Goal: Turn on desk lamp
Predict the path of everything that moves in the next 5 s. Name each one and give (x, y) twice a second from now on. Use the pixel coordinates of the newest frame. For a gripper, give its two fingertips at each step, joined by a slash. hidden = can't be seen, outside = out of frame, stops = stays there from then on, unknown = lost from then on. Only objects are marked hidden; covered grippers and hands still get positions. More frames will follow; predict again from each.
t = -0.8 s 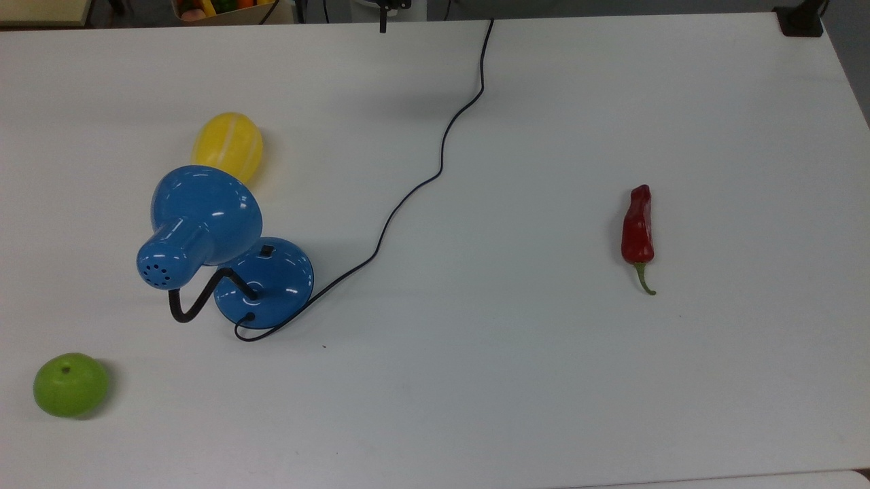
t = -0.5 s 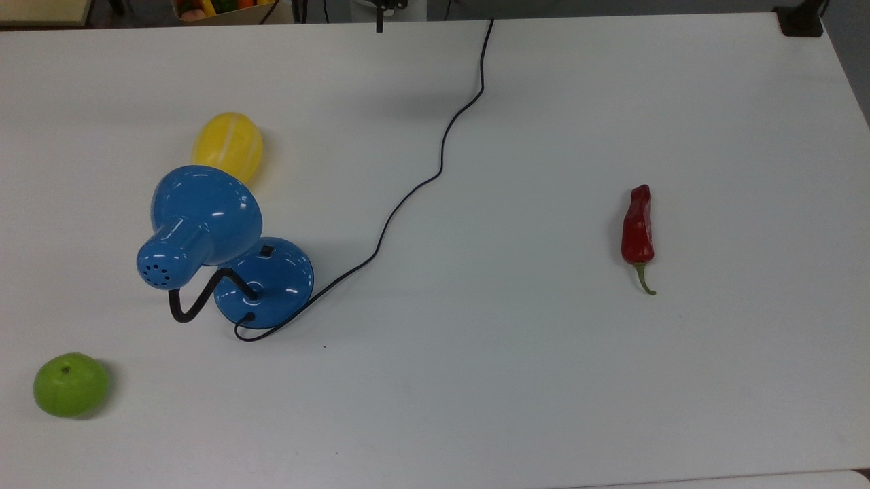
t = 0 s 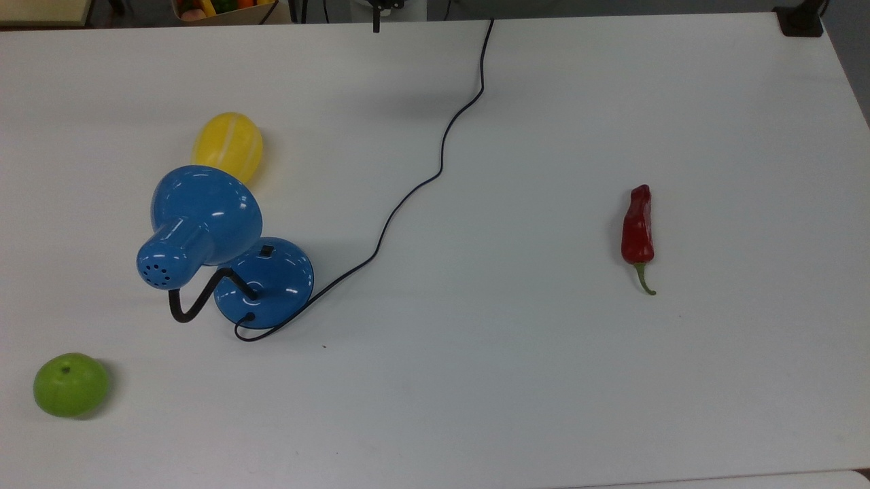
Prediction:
gripper: (298, 20)/(369, 27) (300, 21)/(371, 26) (303, 23)/(369, 28) (329, 33)/(345, 33) (335, 34)/(335, 34) (304, 62)/(304, 62) (278, 107)/(279, 107) (269, 165)/(269, 165) (269, 217)/(269, 217) (264, 234)/(265, 234) (264, 246)/(265, 246)

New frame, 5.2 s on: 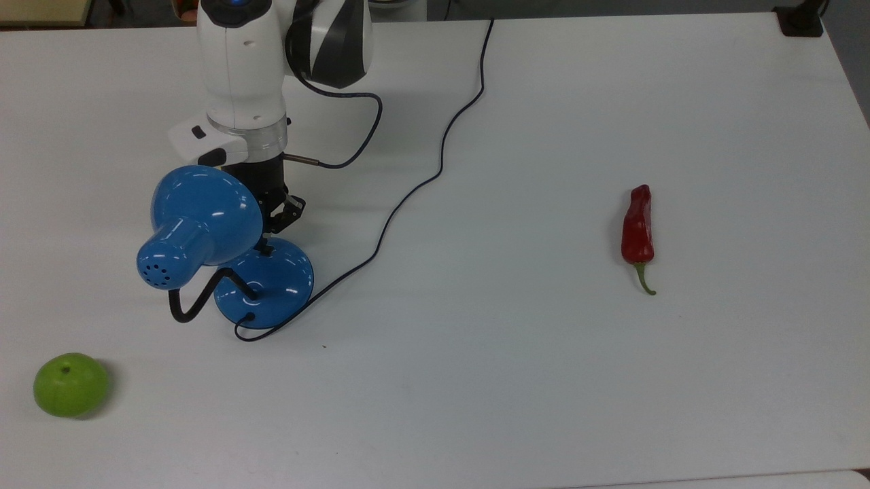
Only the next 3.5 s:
gripper: (264, 248)/(265, 248) (264, 254)/(265, 254) (264, 254)/(265, 254) (262, 255)/(262, 255) (271, 228)/(272, 228) (309, 160)/(310, 160) (328, 81)/(329, 81) (325, 28)/(326, 28)

